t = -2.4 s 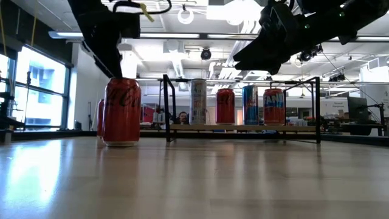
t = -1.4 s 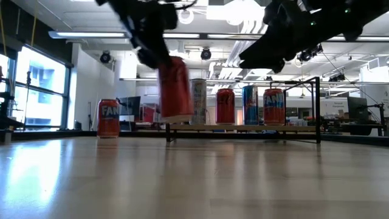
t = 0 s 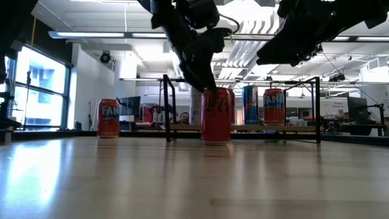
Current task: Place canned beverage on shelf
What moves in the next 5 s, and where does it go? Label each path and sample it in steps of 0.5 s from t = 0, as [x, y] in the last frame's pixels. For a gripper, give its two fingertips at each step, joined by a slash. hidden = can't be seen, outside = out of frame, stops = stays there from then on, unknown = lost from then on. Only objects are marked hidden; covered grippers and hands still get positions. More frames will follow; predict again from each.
red Coca-Cola can: [216, 116] [216, 116] [216, 116] [216, 116] [217, 116] [222, 113] [229, 105] stops
robot's left gripper: [211, 98]/[215, 93] [207, 59]/[212, 50] [171, 33]/[170, 15] [145, 35]/[141, 15] [145, 37]/[140, 17] [144, 38]/[140, 18] [144, 38]/[140, 17] [144, 37]/[140, 17] [144, 37]/[139, 15] [143, 34]/[136, 11] [143, 34]/[137, 11]
robot's right gripper: [256, 64]/[255, 70] [250, 56]/[249, 66] [221, 70]/[225, 78] [203, 90]/[211, 95] [205, 100]/[212, 103] [213, 85]/[217, 88] [224, 84]/[226, 86] [225, 87]/[227, 89] [223, 85]/[226, 88] [223, 85]/[226, 88] [221, 73]/[225, 76]

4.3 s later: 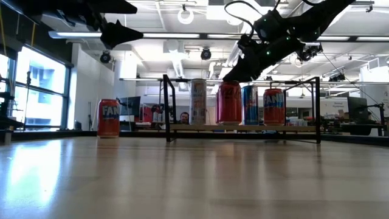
robot's left gripper: [144, 35]/[137, 12] [143, 34]/[137, 11] [143, 34]/[137, 11] [143, 37]/[136, 14] [142, 36]/[134, 12] [142, 38]/[135, 12] [143, 48]/[140, 28] [148, 33]/[148, 32] [135, 4]/outside [90, 7]/outside outside
robot's right gripper: [223, 85]/[226, 88] [222, 78]/[225, 81] [222, 72]/[226, 74] [224, 71]/[224, 71] [229, 52]/[229, 52] [228, 49]/[228, 49] [231, 48]/[231, 48] [234, 48]/[234, 48] [221, 46]/[221, 46] [221, 41]/[221, 41] [222, 41]/[222, 41]

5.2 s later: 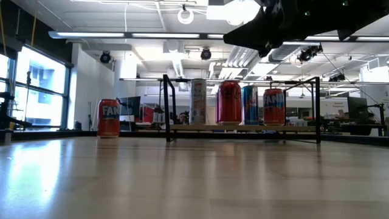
tall white Celsius can: hidden hidden hidden hidden hidden hidden [36, 70] [145, 78] [147, 104] [152, 106] [154, 106]
robot's left gripper: outside outside outside outside outside outside [55, 32]/[42, 14] [141, 61]/[148, 54] [146, 85]/[152, 81] [152, 85]/[157, 78] [154, 84]/[156, 75]

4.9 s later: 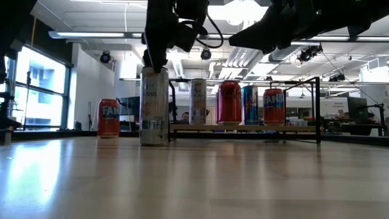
tall white Celsius can: [154, 106] [154, 106] [154, 106] [154, 106] [154, 106] [154, 106] [162, 96] [182, 81] [198, 92] [198, 96] [199, 97]
robot's left gripper: [154, 85]/[156, 75] [164, 58]/[167, 51] [154, 48]/[152, 32] [140, 40]/[134, 22] [139, 35]/[132, 17] stops
robot's right gripper: [228, 50]/[228, 50] [228, 53]/[228, 53] [209, 58]/[211, 62] [155, 61]/[171, 69] [146, 61]/[164, 70] [142, 74]/[159, 81] [144, 76]/[154, 80] [173, 45]/[177, 49] [194, 67]/[196, 70] [192, 73]/[195, 77] [191, 73]/[194, 78]

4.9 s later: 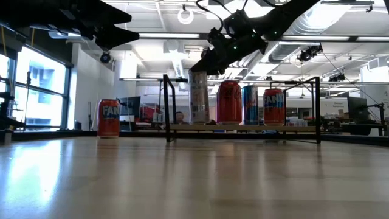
robot's left gripper: [139, 35]/[132, 19] [139, 35]/[132, 19] [138, 41]/[138, 27] [138, 25]/[138, 22] [138, 15]/[138, 15] [138, 18]/[138, 18] [142, 27]/[142, 27] [143, 28]/[143, 28] stops
robot's right gripper: [192, 73]/[194, 77] [190, 74]/[194, 78] [186, 57]/[191, 61] [204, 49]/[204, 49] [286, 43]/[286, 43] outside outside outside outside outside [308, 62]/[305, 67]

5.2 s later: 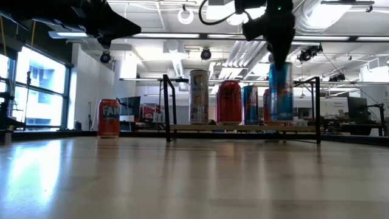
blue and silver Red Bull can: [281, 92] [258, 88] [257, 99] [256, 100] stops
robot's left gripper: [141, 30]/[141, 30] [141, 33]/[141, 33] [140, 34]/[140, 34] [141, 34]/[141, 34] [141, 34]/[141, 34] [141, 34]/[141, 34] [142, 40]/[142, 40] [120, 70]/[120, 70] [110, 83]/[114, 82] [101, 95]/[111, 97] [102, 101]/[114, 101]
robot's right gripper: [280, 77]/[280, 79] [257, 75]/[258, 76] [254, 86]/[254, 87] [250, 87]/[250, 88] [253, 87]/[254, 88] [252, 87]/[254, 88] [246, 64]/[246, 66] [238, 36]/[238, 36] [249, 35]/[249, 35] [252, 32]/[252, 32] [251, 29]/[251, 29]

